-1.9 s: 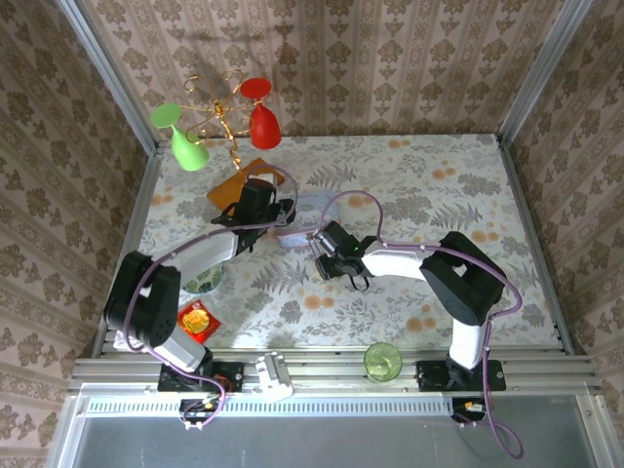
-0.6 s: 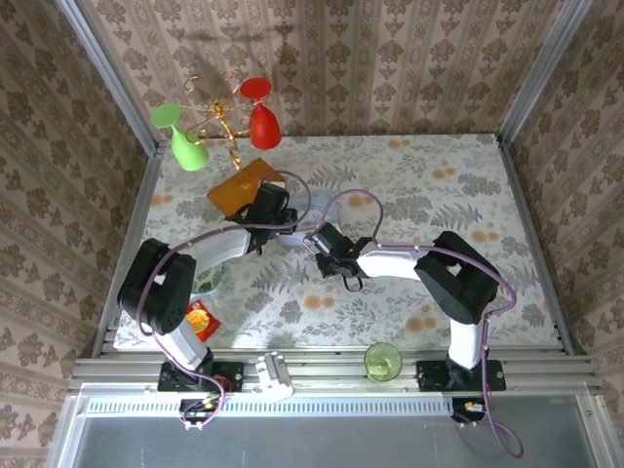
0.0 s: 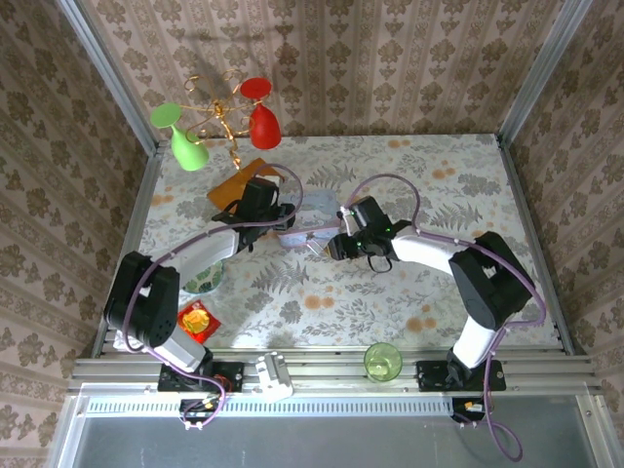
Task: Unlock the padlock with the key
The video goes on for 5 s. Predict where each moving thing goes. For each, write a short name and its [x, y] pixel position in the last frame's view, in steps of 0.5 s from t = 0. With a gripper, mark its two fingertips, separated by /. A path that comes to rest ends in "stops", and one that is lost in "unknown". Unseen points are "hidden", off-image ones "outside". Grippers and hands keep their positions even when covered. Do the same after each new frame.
light blue tin box: [308, 218] [308, 218] [308, 218] [308, 218] [308, 218] [308, 218] [311, 218] [313, 216] [316, 212] [317, 210] [317, 207]
brass padlock: [321, 249] [317, 249] [315, 251] [314, 251] [313, 250] [314, 250] [316, 250] [313, 244] [319, 239] [323, 233] [328, 227]
robot's left gripper: [270, 210]/[289, 211] [268, 213]/[287, 214] [269, 216]/[288, 217] [270, 216]/[289, 217] [270, 216]/[289, 217] [270, 216]/[288, 217] [271, 217]/[290, 218] [276, 215]/[292, 216] [281, 212]/[296, 214] stops
robot's right gripper: [332, 249]/[345, 245] [320, 252]/[334, 246] [318, 262]/[330, 256] [320, 255]/[334, 249] [315, 253]/[329, 248] [314, 255]/[324, 251] [316, 254]/[319, 253] [307, 251]/[311, 252] [317, 241]/[320, 242] [315, 229]/[318, 231] [328, 219]/[331, 221]

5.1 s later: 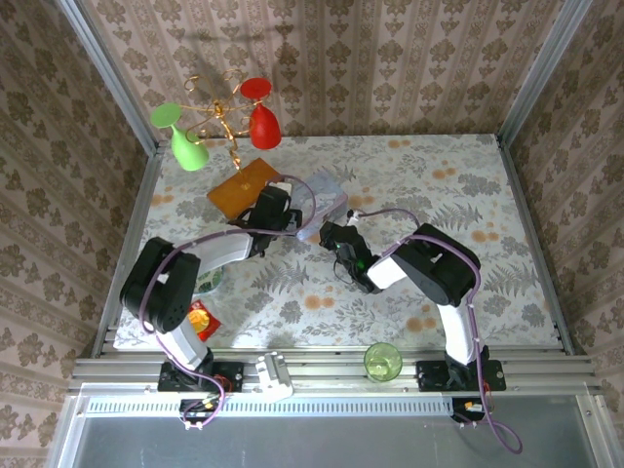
light blue tin box: [317, 207] [317, 211] [323, 213] [323, 214] [325, 216] [327, 221] [323, 220] [317, 219] stops
brass padlock: [329, 226] [330, 231] [337, 232] [347, 230] [352, 232] [360, 227] [368, 231] [377, 254] [381, 267] stops
robot's left gripper: [281, 214]/[296, 216] [304, 182]/[320, 186] [324, 197]/[335, 201] [322, 202]/[332, 206] [324, 205]/[333, 209] [326, 208]/[335, 212] [322, 208]/[331, 212] [309, 192]/[326, 199] [289, 219]/[308, 224] [262, 238]/[282, 241] [260, 245]/[279, 246]
robot's right gripper: [327, 222]/[330, 224] [325, 230]/[328, 231] [334, 232]/[337, 234] [344, 222]/[347, 223] [348, 224]/[351, 225] [357, 212]/[360, 214] [361, 214]/[365, 215] [375, 265]/[379, 265] [377, 272]/[385, 273] [382, 270]/[391, 270] [375, 271]/[394, 271]

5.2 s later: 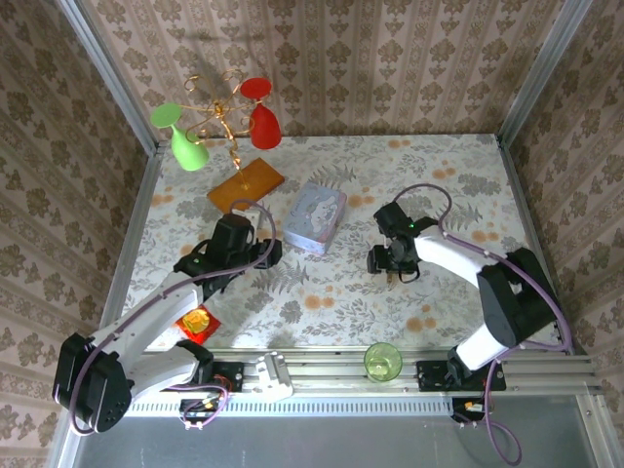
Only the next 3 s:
robot's left gripper: [258, 244]/[277, 246] [246, 249]/[265, 249] [245, 252]/[264, 252] [243, 253]/[262, 252] [202, 241]/[238, 242] [182, 232]/[216, 231] [185, 224]/[218, 223]
robot's right gripper: [375, 268]/[395, 268] [385, 269]/[395, 269] [382, 275]/[385, 273] [373, 279]/[389, 272] [415, 220]/[453, 225] [428, 221]/[463, 226] [423, 218]/[456, 221]

